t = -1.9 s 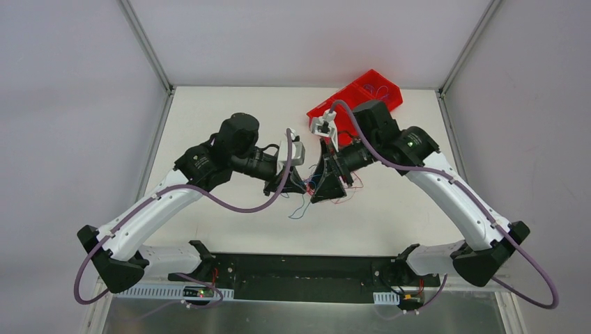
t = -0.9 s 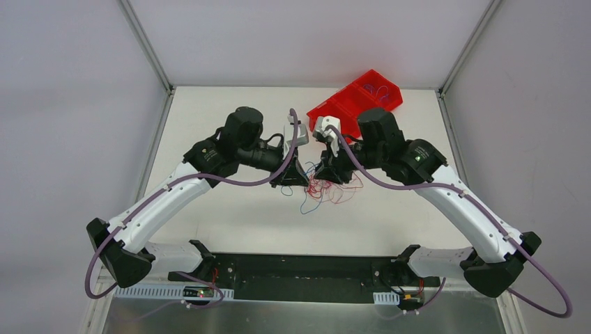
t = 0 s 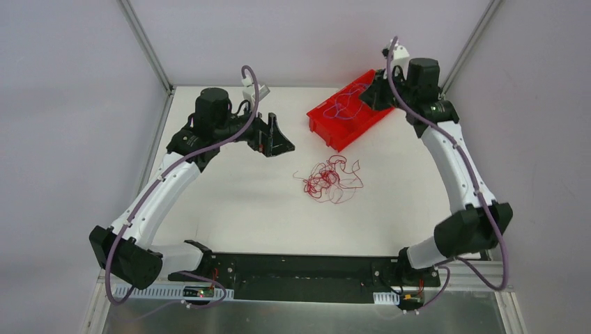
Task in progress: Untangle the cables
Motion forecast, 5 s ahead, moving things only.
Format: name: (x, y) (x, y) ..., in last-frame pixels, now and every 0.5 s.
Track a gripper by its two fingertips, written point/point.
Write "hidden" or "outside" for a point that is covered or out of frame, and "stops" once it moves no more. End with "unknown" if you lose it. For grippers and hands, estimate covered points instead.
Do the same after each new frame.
blue cable: (347, 103) (370, 85) (376, 84) (375, 89) stops
red cable: (329, 179) (329, 179) (329, 179) (329, 179) (329, 179) (329, 179) (329, 182) (321, 182) stops
robot's left gripper: (279, 136)/(295, 147) (275, 136)/(294, 141) (272, 137)/(292, 139) (271, 137)/(291, 139) (268, 150)/(286, 148) (305, 183)/(312, 184) (314, 183)/(315, 183) (308, 126)/(308, 126) (278, 59)/(278, 59) (284, 169)/(292, 170) (295, 187)/(303, 191)
robot's right gripper: (360, 96)/(360, 96) (391, 73)/(391, 73) (384, 83)/(384, 83) (374, 87)/(387, 89) (374, 82)/(395, 79) (340, 171)/(352, 174) (323, 180)/(331, 181) stops

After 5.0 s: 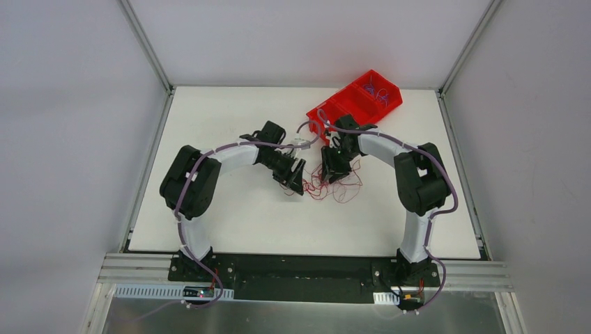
red cable: (319, 183) (320, 177) (310, 169) (299, 161) (287, 152) (284, 170) (280, 189) stops
thin pink cable: (336, 185) (340, 185) (338, 185) (336, 185) (334, 185) (332, 193) (329, 201) (329, 201) (331, 191) (328, 182) (324, 164)
thin pink cable: (335, 186) (339, 186) (335, 185) (332, 183) (328, 181) (325, 191) (322, 201) (322, 201) (322, 196) (317, 191) (309, 189)
robot's left gripper: (296, 188)/(303, 193) (294, 151)/(295, 152) (266, 58)/(266, 59) outside (213, 43)/(214, 43) (223, 154)/(233, 148) (251, 165)/(262, 163) (247, 180)/(261, 179) (229, 190)/(236, 190) (285, 146)/(297, 165) (318, 161)/(326, 174)
robot's right gripper: (322, 182)/(329, 182) (325, 181)/(335, 181) (325, 183)/(337, 183) (334, 186)/(334, 186) (347, 196)/(347, 196) (342, 193)/(351, 191) (337, 190)/(345, 187) (339, 188)/(341, 188) (355, 171)/(355, 171) (343, 164)/(343, 164) (336, 138)/(336, 138)

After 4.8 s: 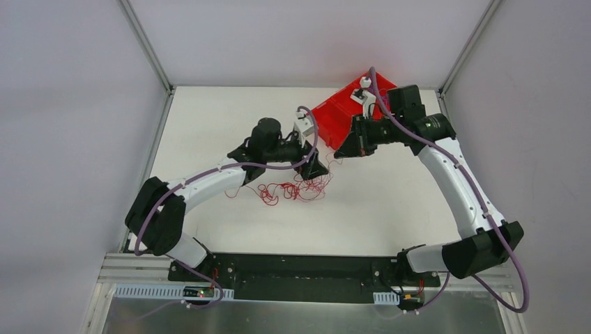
red cable: (280, 190) (288, 191) (265, 188) (262, 188) (258, 189) (254, 190) (250, 190) stops
thin pink cable: (323, 176) (326, 139) (340, 102) (354, 85) (370, 91) (381, 83) (393, 76) (404, 67) (405, 66) (397, 66) (385, 61)
thin pink cable: (313, 187) (299, 192) (284, 181) (279, 183) (275, 182) (270, 182) (266, 182) stops
robot's left gripper: (317, 152)/(328, 171) (294, 187)/(299, 192) (270, 184)/(274, 186) (263, 184)/(267, 186) (252, 185)/(262, 187) (240, 186)/(248, 188) (237, 185)/(252, 189) stops
robot's right gripper: (335, 155)/(335, 155) (357, 87)/(357, 87) (403, 30)/(403, 30) outside outside outside outside outside outside outside outside

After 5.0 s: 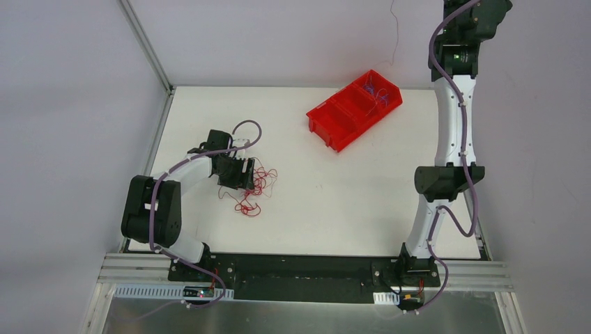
red cable: (248, 190) (248, 190) (248, 190) (248, 190) (248, 190) (248, 190) (248, 190) (248, 190) (255, 190) (261, 190) (264, 190)
thin pink cable: (385, 61) (384, 64) (365, 67) (357, 88) (356, 94) (356, 95) (356, 103) stops
thin pink cable: (263, 182) (263, 182) (263, 182) (263, 182) (263, 182) (263, 182) (263, 182) (263, 182) (273, 184) (281, 186) (285, 187)
robot's left gripper: (238, 187)/(254, 190) (238, 187)/(254, 190) (237, 186)/(253, 189) (237, 186)/(253, 188) (237, 185)/(252, 187) (237, 185)/(253, 187) (237, 183)/(253, 185) (246, 183)/(255, 184) (259, 186)/(263, 186) (269, 178)/(280, 179) (254, 188)/(266, 185)
robot's right gripper: outside outside (383, 6)/(383, 6) (373, 54)/(373, 54) (377, 49)/(377, 49) (375, 58)/(375, 58) (373, 83)/(373, 83) (357, 105)/(357, 105) (352, 97)/(369, 98) (334, 132)/(348, 130) (305, 187)/(316, 180)

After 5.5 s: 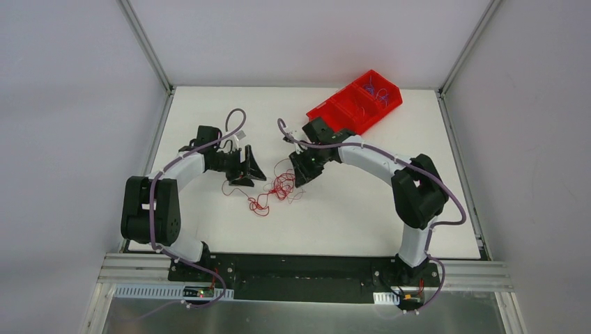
red cable: (267, 190) (267, 190) (267, 188) (268, 185) (271, 177) (268, 164) (266, 175) (266, 177) stops
thin pink cable: (289, 187) (289, 180) (288, 168) (289, 128) (301, 91) (306, 93) (307, 150) (333, 174) (326, 187) stops
robot's left gripper: (255, 183)/(266, 178) (251, 181)/(264, 175) (262, 154)/(273, 147) (287, 172)/(292, 169) (265, 181)/(266, 181) (240, 180)/(247, 176) (257, 146)/(267, 156) (285, 159)/(288, 168) (288, 169)/(291, 172) (287, 170)/(291, 172) (286, 174)/(290, 175)
robot's right gripper: (297, 185)/(300, 183) (300, 183)/(300, 183) (289, 134)/(289, 134) (285, 80)/(285, 80) outside outside (317, 98)/(317, 98) (378, 142)/(385, 141) (331, 163)/(343, 162) (294, 171)/(304, 174) (298, 178)/(298, 178)

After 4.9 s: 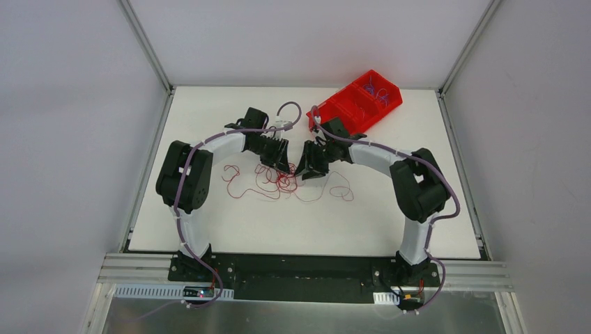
red cable: (268, 180) (264, 183) (241, 181) (234, 180) (234, 180) (234, 179) (234, 179) (234, 176) (235, 173) (246, 173) (268, 173)
thin pink cable: (326, 188) (325, 184) (336, 172) (389, 185) (385, 186) (381, 187) (376, 187) (370, 141) (364, 101) (358, 109) (355, 110)
robot's left gripper: (286, 171)/(290, 173) (280, 176)/(281, 176) (253, 175)/(254, 175) (244, 174)/(245, 174) (244, 172)/(244, 172) (243, 173)/(244, 173) (243, 173)/(244, 173) (244, 169)/(245, 169) (245, 165)/(246, 165) (251, 165)/(252, 165) (290, 163)/(297, 164)
robot's right gripper: (295, 175)/(301, 178) (312, 167)/(312, 167) (368, 158)/(368, 158) (397, 163)/(397, 163) (382, 174)/(398, 177) (375, 181)/(398, 180) (378, 176)/(378, 176) (380, 80)/(380, 80) (365, 85)/(365, 85) (351, 97)/(362, 97) (354, 101)/(376, 98)

